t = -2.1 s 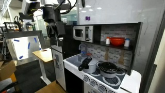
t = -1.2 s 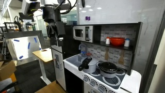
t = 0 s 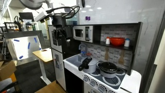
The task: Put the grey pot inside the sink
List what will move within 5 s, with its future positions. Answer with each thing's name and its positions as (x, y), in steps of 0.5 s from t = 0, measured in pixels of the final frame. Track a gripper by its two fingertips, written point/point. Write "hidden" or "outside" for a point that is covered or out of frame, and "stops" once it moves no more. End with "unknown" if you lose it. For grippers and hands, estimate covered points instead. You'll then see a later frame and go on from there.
gripper: (69, 46)/(61, 46) (77, 45)/(68, 44) (77, 48)/(69, 46) (81, 54)/(73, 51) (85, 57)/(76, 54) (87, 62)/(77, 59) (87, 63)/(78, 60) (87, 63)/(78, 60) (87, 63)/(78, 60) (88, 67)/(79, 64) (88, 70)/(79, 66)

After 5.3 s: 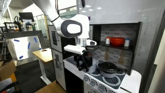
grey pot with long black handle: (89, 65) (90, 66) (90, 65) (88, 64) (85, 62) (82, 60) (79, 58) (78, 57) (77, 58) (78, 59) (78, 59)
gripper: (88, 71)/(79, 67) (86, 72)/(82, 70) (86, 72)/(82, 70) (84, 70)/(81, 69) (82, 67)/(79, 66) (80, 64)/(77, 64) (78, 62)/(75, 62) (77, 60)/(73, 60) (77, 61)/(74, 62) (79, 63)/(76, 63) (81, 64)/(77, 65)

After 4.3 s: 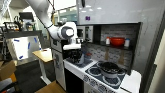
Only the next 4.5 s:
gripper: (79, 62)/(75, 62) (80, 64)/(77, 64) (81, 64)/(78, 65) (82, 64)/(79, 65) (84, 63)/(77, 65) (85, 61)/(76, 63) (84, 59)/(75, 60) (83, 63)/(74, 62) (84, 66)/(75, 63) (82, 70)/(73, 65)

